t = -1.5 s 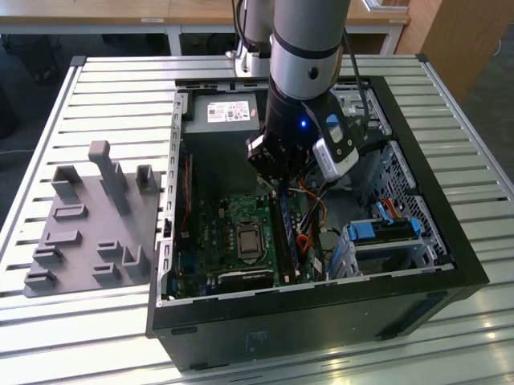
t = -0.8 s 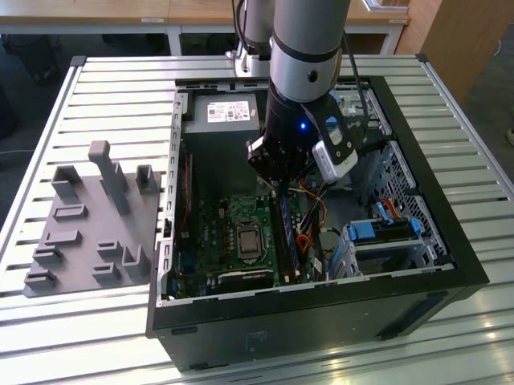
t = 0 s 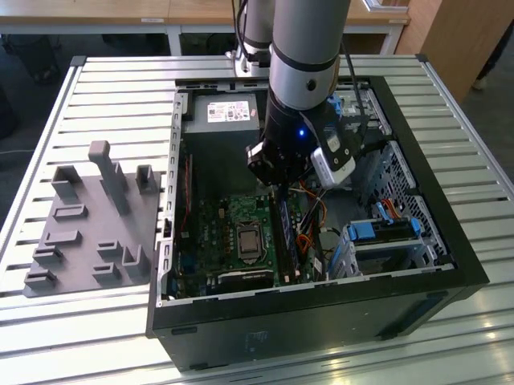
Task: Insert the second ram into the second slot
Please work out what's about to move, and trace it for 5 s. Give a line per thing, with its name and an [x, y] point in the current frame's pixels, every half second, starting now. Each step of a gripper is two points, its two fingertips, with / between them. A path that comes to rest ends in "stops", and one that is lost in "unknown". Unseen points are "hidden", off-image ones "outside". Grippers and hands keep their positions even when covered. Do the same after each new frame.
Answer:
gripper: [278, 217]/[276, 217] [278, 219]/[276, 219] [278, 220]/[276, 221] [278, 222]/[276, 222] [278, 222]/[275, 222] [278, 223]/[275, 223] [278, 223]/[275, 223] [278, 224]/[275, 224] stops

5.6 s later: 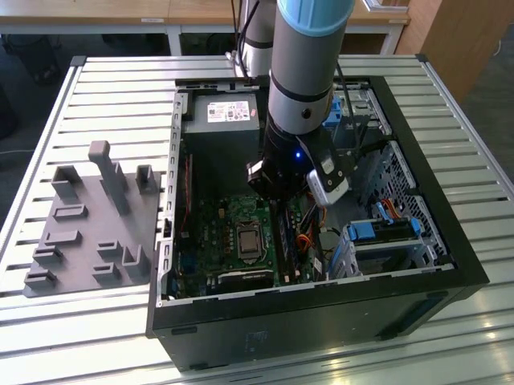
gripper: [277, 230]/[275, 230] [278, 231]/[276, 231] [277, 234]/[274, 234] [277, 236]/[274, 236] [278, 236]/[275, 236] [279, 239]/[276, 239] stops

